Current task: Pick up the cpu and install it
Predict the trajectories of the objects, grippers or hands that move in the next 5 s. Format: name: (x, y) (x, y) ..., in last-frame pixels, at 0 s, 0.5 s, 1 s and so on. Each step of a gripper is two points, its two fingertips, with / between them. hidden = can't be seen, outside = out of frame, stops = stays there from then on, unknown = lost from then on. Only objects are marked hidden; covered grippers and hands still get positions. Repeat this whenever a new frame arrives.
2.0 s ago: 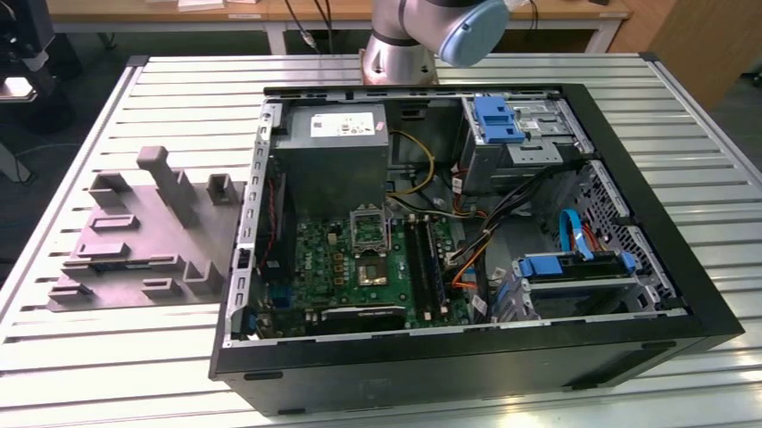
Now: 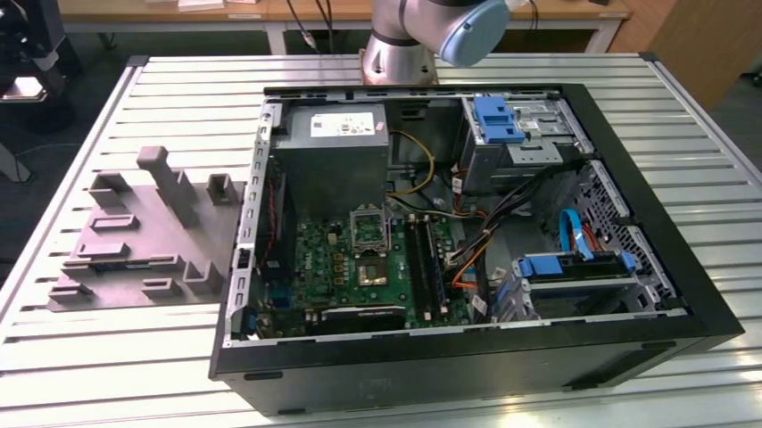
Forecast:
silver CPU chip: (25, 88) (27, 88) (30, 88) (39, 88) (56, 87) (71, 87) (84, 87) (94, 87) (104, 87) (111, 87) (118, 87)
gripper: (60, 100)/(18, 103) (62, 100)/(21, 103) (64, 100)/(23, 102) (73, 100)/(32, 102) (87, 99)/(46, 101) (102, 99)/(62, 101) (115, 98)/(74, 100) (126, 98)/(86, 100) (134, 97)/(94, 100) (141, 97)/(101, 99) (146, 97)/(106, 99)

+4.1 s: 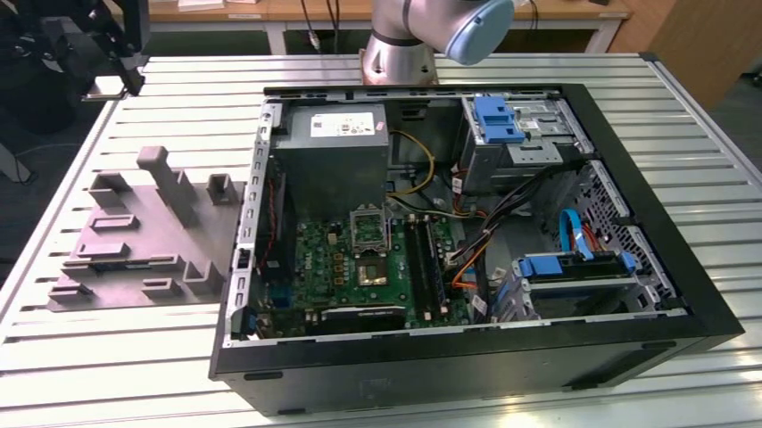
silver CPU chip: (106, 87) (113, 87) (120, 87) (128, 86) (145, 86) (173, 86) (198, 86) (223, 86) (249, 86) (271, 87) (290, 88)
gripper: (136, 97)/(95, 99) (142, 97)/(102, 99) (148, 97)/(107, 99) (155, 96)/(115, 99) (173, 96)/(134, 98) (198, 95)/(158, 97) (222, 94)/(183, 96) (246, 94)/(207, 96) (270, 94)/(231, 96) (293, 95)/(255, 97) (316, 95)/(279, 97)

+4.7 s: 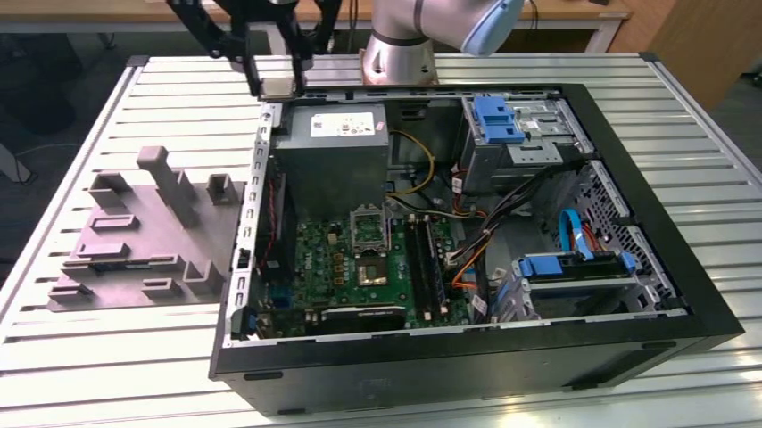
silver CPU chip: (277, 87) (298, 88) (311, 89) (312, 92) (312, 106) (321, 113) (337, 116) (352, 118) (358, 119) stops
gripper: (302, 95)/(264, 97) (325, 95)/(288, 98) (333, 96)/(296, 98) (334, 97)/(296, 100) (334, 108)/(295, 111) (342, 120)/(303, 123) (367, 122)/(329, 125) (379, 123)/(341, 126) stops

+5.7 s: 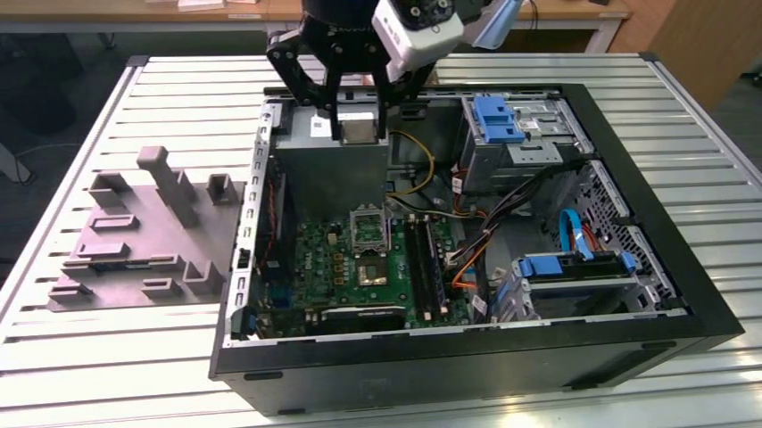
silver CPU chip: (358, 132) (357, 137) (357, 142) (356, 146) (357, 147) (357, 147) (357, 158) (357, 169) (359, 175) (360, 182) (361, 187)
gripper: (380, 137)/(342, 139) (379, 145)/(342, 147) (378, 149)/(341, 151) (378, 150)/(340, 152) (378, 152)/(341, 154) (378, 152)/(341, 154) (377, 159)/(340, 161) (378, 174)/(342, 176) (379, 180)/(343, 182) (381, 186)/(346, 188) (381, 192)/(346, 193)

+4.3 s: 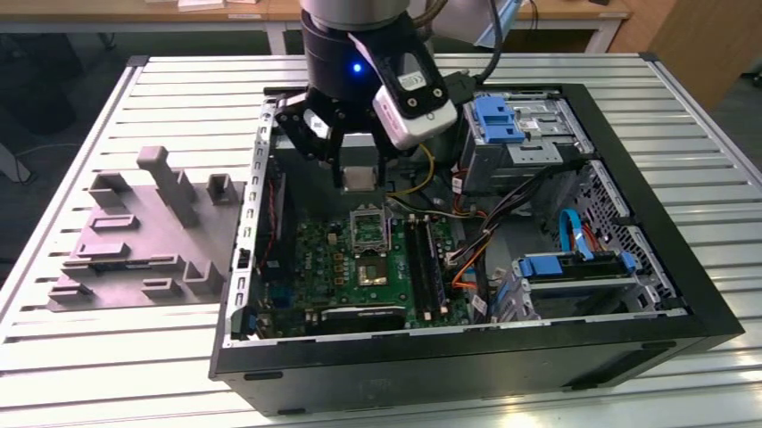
silver CPU chip: (360, 180) (360, 185) (361, 189) (361, 192) (361, 195) (361, 199) (362, 204) (363, 209) (365, 214) (365, 218) (366, 222)
gripper: (380, 184)/(345, 185) (381, 189)/(346, 191) (381, 195)/(347, 196) (381, 201)/(347, 201) (381, 202)/(347, 203) (382, 203)/(348, 204) (383, 206)/(350, 208) (384, 211)/(351, 213) (384, 217)/(351, 219) (384, 221)/(353, 223) (386, 226)/(355, 227)

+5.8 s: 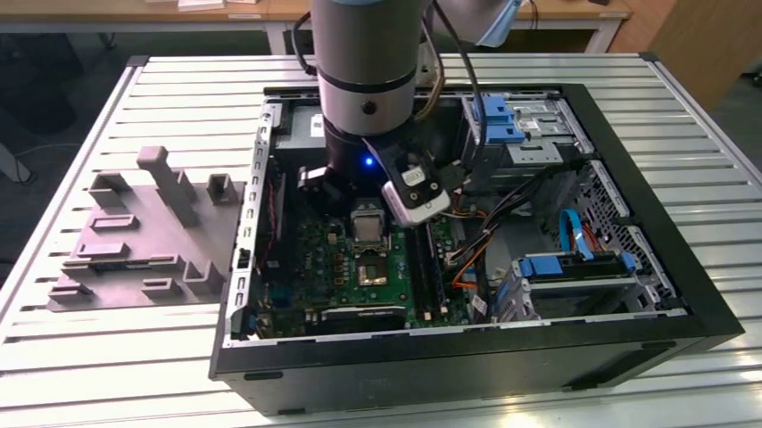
silver CPU chip: (368, 229) (369, 233) (369, 237) (369, 237) (369, 237) (369, 241) (370, 244) (370, 248) (371, 252) (371, 258) (371, 261)
gripper: (387, 233)/(356, 235) (388, 237)/(358, 239) (388, 238)/(358, 240) (388, 239)/(358, 240) (388, 239)/(358, 240) (388, 243)/(358, 245) (388, 247)/(358, 249) (390, 249)/(360, 252) (390, 253)/(361, 256) (390, 259)/(361, 262) (390, 263)/(361, 266)

